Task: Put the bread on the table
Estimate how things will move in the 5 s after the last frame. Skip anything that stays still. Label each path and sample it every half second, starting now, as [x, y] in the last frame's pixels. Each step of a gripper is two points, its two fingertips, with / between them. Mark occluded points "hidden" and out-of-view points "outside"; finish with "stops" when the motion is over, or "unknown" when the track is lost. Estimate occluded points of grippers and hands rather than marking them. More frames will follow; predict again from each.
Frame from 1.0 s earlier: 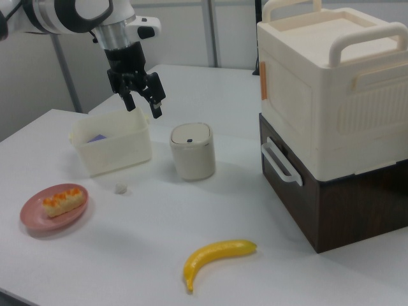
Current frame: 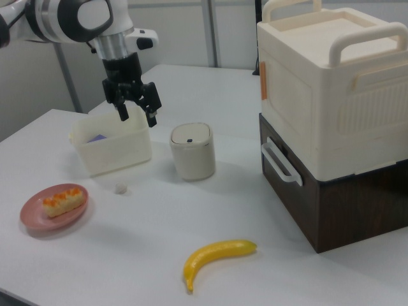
bread with orange topping: [63, 202] [63, 202] [63, 202] [63, 202] [63, 202] [63, 202] [62, 196] [61, 189] [68, 187] [97, 198] [112, 211]
gripper: [151, 126]/[126, 120] [119, 162]/[92, 166] [104, 167]/[87, 163] [58, 175]/[46, 169] [59, 187]/[47, 179] [62, 198]/[51, 191] [66, 203]/[56, 198] [66, 192]/[63, 192] [70, 182]/[68, 182] [108, 190]/[106, 190] [115, 206]/[111, 207]

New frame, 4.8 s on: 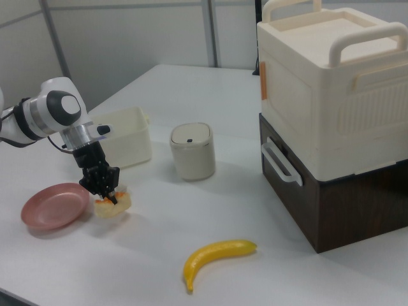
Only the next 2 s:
bread with orange topping: [113, 204] [111, 219] [110, 224] stops
gripper: [113, 204]/[111, 205] [122, 199]/[109, 203] [140, 144]/[117, 144] [153, 121]/[128, 115] [154, 120]/[131, 111]

